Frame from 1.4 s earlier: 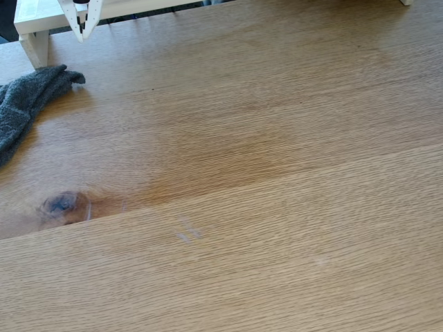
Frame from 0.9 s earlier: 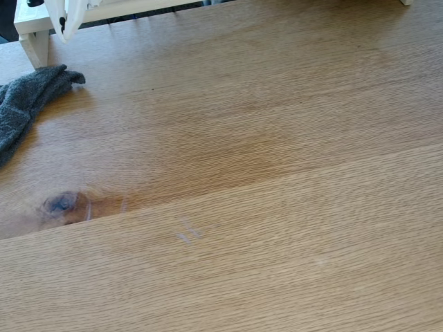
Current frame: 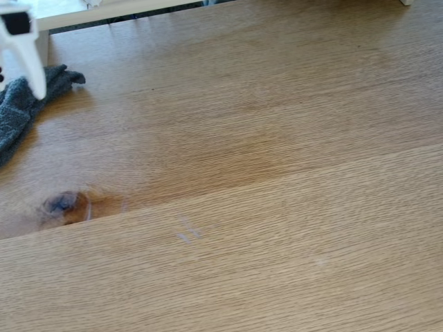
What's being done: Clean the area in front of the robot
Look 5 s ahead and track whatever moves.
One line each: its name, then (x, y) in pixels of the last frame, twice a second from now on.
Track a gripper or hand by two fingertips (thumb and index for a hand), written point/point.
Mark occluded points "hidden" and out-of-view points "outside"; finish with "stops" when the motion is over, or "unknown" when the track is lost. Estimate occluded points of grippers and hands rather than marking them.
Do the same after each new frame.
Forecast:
dark gray cloth: (26, 107) (25, 107) (34, 117) (170, 123) (245, 164) (234, 215) (234, 210) (239, 206) (172, 230) (97, 197) (137, 189)
white robot gripper: (0, 92)/(41, 98) (2, 110)/(28, 113) (13, 110)/(31, 109) (148, 104)/(160, 93) (225, 153)/(237, 139) (220, 206)/(231, 190) (226, 202)/(236, 186) (233, 198)/(243, 181) (156, 219)/(171, 203) (77, 188)/(91, 175) (130, 171)/(141, 159)
human hand: outside (255, 8)/(268, 19) outside outside outside (442, 59)/(442, 90) outside outside (438, 62)/(439, 82) (410, 10)/(420, 22) outside

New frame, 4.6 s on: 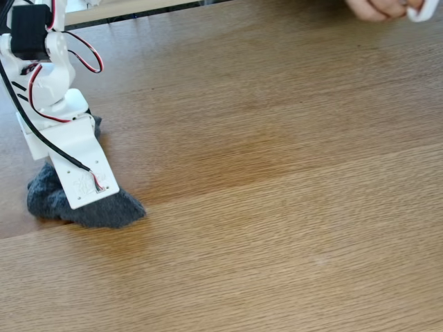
dark gray cloth: (82, 190) (151, 188) (140, 234) (33, 201) (7, 113) (15, 100) (29, 113) stops
white robot gripper: (61, 181)/(75, 169) (147, 169)/(158, 156) (127, 221)/(141, 207) (3, 183)/(19, 176) outside (0, 94)/(0, 91) (0, 84)/(39, 86) (12, 72)/(41, 76) (105, 41)/(109, 38) (123, 43)/(127, 39) (118, 37)/(122, 34)
human hand: (405, 0)/(417, 10) outside (354, 35)/(381, 72) outside outside outside outside outside outside outside outside

